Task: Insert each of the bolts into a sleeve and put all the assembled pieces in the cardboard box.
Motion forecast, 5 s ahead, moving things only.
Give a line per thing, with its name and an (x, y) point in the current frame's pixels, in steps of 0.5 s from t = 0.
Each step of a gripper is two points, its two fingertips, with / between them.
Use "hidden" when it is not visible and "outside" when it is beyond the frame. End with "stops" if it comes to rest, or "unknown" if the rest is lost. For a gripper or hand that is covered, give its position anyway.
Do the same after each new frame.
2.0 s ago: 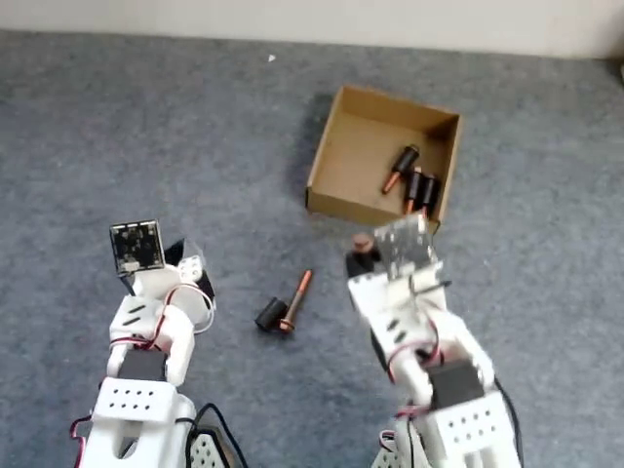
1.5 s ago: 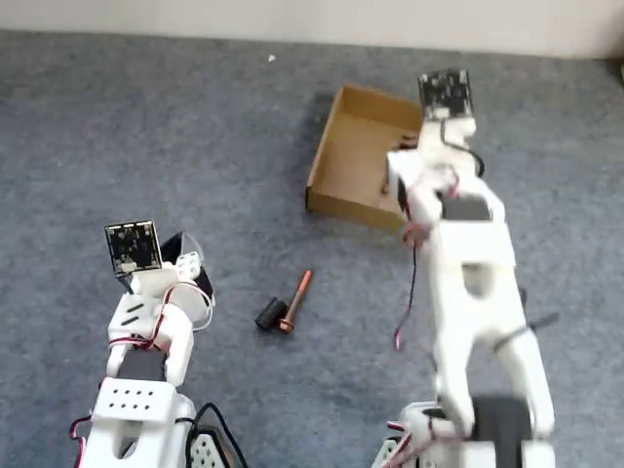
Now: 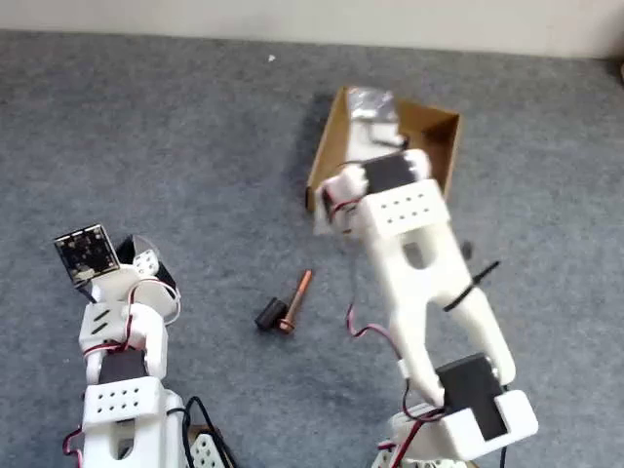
copper bolt: (296, 301) hidden hidden hidden hidden hidden (311, 308) stops
left gripper: (131, 235)/(137, 236) (121, 237)/(126, 238) (117, 238)/(123, 239) (117, 238)/(123, 239) (117, 238)/(123, 239) (120, 237)/(125, 238) (124, 236)/(130, 237) (166, 239)/(173, 240) (215, 260)/(230, 265) (260, 281)/(284, 291) (298, 295)/(322, 303)
right gripper: (348, 190)/(374, 185) (276, 264)/(306, 261) (260, 300)/(290, 298) (261, 310)/(290, 310) (264, 314)/(286, 314) (284, 294)/(303, 295) (315, 262)/(334, 263) (388, 249)/(408, 254) (421, 246)/(439, 254) (438, 244)/(453, 254) (438, 244)/(453, 254)

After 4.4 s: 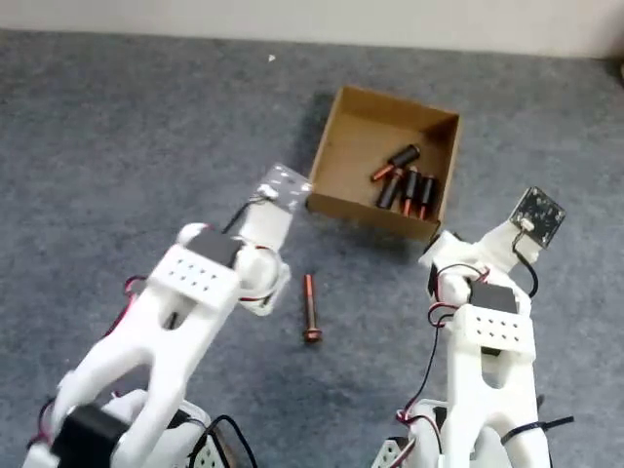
copper bolt: (311, 308) (311, 308) (310, 306) (285, 289) (234, 250) (226, 253) stops
left gripper: (252, 278)/(275, 288) (295, 293)/(322, 302) (303, 296)/(320, 302) (283, 279)/(293, 281) (221, 249)/(232, 239) (212, 259)/(236, 242) (198, 244)/(226, 238) (202, 222)/(213, 248) (229, 240)/(227, 280) (234, 246)/(234, 275) (228, 235)/(229, 246)

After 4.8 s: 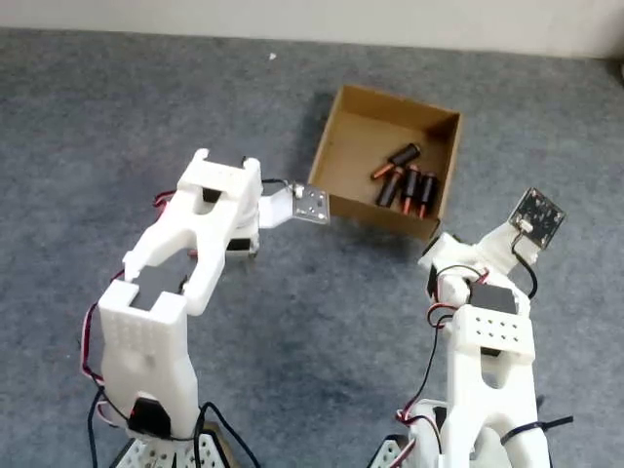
copper bolt: (222, 253) hidden hidden (224, 193) (249, 204) (289, 223) (312, 234) (331, 244) (349, 247) (366, 223) (383, 179)
black sleeve: hidden (440, 246) (402, 249) (349, 255) (324, 262) (314, 269) (322, 265) (335, 258) (348, 248) (365, 223) (382, 178)
left gripper: (235, 248)/(235, 258) (218, 217)/(221, 227) (206, 197)/(214, 203) (210, 185)/(224, 187) (240, 191)/(257, 192) (281, 208)/(300, 210) (268, 215)/(292, 219) (242, 220)/(272, 225) (217, 227)/(249, 233) (201, 243)/(217, 246) (193, 255)/(198, 257)
right gripper: (438, 245)/(453, 254) (428, 245)/(446, 255) (387, 248)/(409, 256) (335, 256)/(358, 255) (311, 264)/(334, 255) (302, 271)/(323, 258) (310, 266)/(332, 254) (323, 257)/(346, 250) (336, 246)/(360, 242) (352, 223)/(377, 221) (369, 181)/(393, 179)

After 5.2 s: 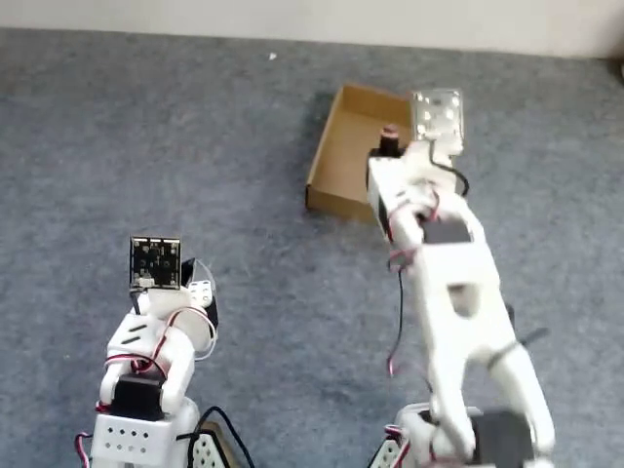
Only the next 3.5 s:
copper bolt: (389, 149) (376, 164) (353, 186) stops
black sleeve: (389, 147) (376, 161) (352, 185) stops
left gripper: (193, 257)/(199, 259) (193, 260)/(199, 261) (193, 260)/(199, 261) (193, 260)/(199, 261) (193, 260)/(199, 261) (189, 289)/(195, 290) (182, 333)/(189, 334) (182, 334)/(189, 335)
right gripper: (375, 152)/(400, 150) (366, 166)/(388, 163) (378, 160)/(408, 156) (383, 207)/(399, 204) (384, 246)/(392, 245) (386, 283)/(393, 282) (386, 327)/(393, 326) (386, 330)/(393, 329)

